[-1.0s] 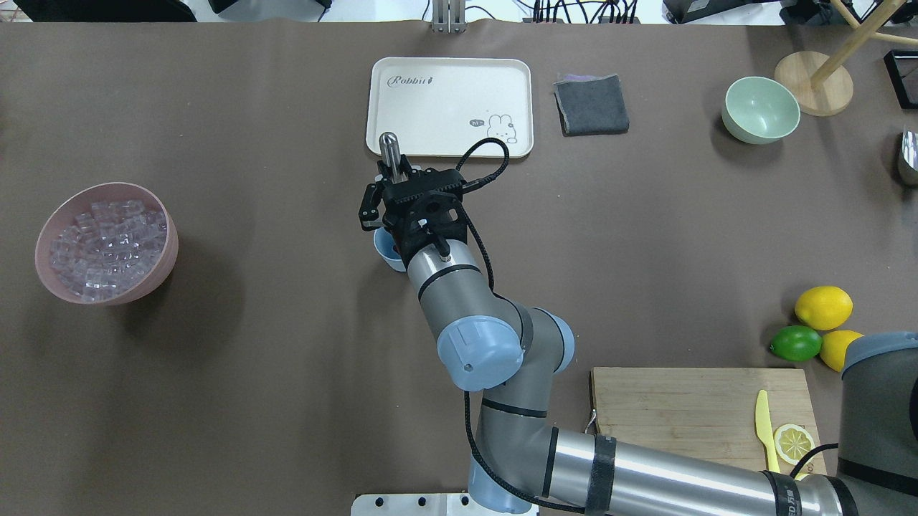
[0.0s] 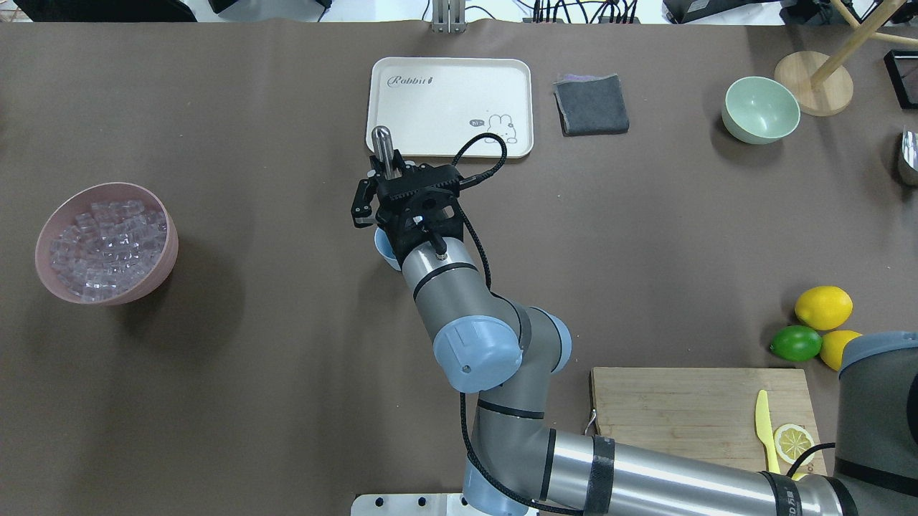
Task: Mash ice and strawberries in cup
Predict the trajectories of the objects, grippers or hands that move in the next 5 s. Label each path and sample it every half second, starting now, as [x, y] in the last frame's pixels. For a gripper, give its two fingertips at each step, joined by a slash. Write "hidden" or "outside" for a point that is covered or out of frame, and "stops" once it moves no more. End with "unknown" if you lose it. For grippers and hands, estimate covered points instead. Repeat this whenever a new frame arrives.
steel muddler with black tip: [390, 191] [372, 137] [428, 105] [493, 76] [595, 64] [714, 107] [763, 171] [781, 204] [783, 216] [774, 223] [768, 230]
robot's right gripper: [370, 158]/[389, 153] [351, 104]/[372, 100] [350, 4]/[374, 1] outside [568, 7]/[586, 6] [696, 60]/[713, 62] [732, 142]/[749, 143] [750, 188]/[766, 187] [753, 192]/[769, 192] [746, 198]/[761, 199] [742, 206]/[758, 207]

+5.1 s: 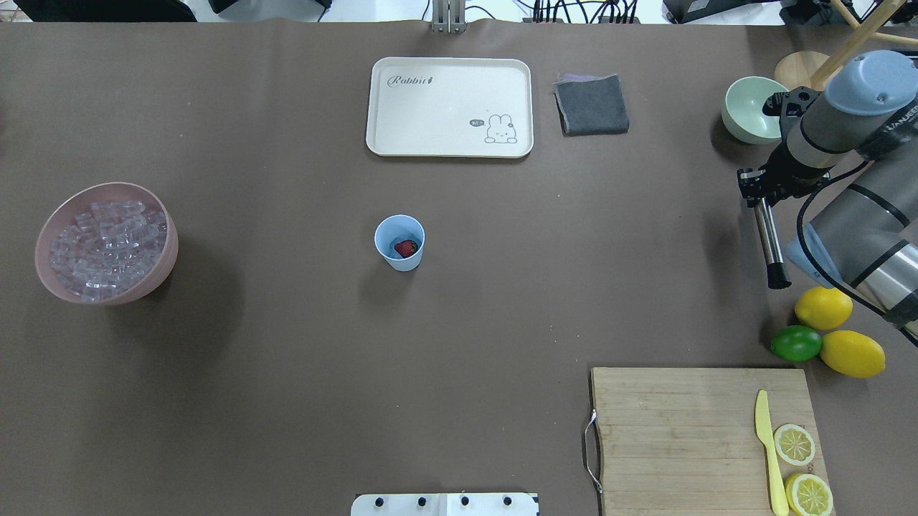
steel muddler with black tip: [766, 232] [760, 235] [750, 236] stops
robot's right gripper: [740, 209]/[756, 210] [732, 213]/[748, 213] [719, 203]/[754, 203] [724, 160]/[776, 161] [809, 122]/[864, 118] outside outside outside outside outside outside

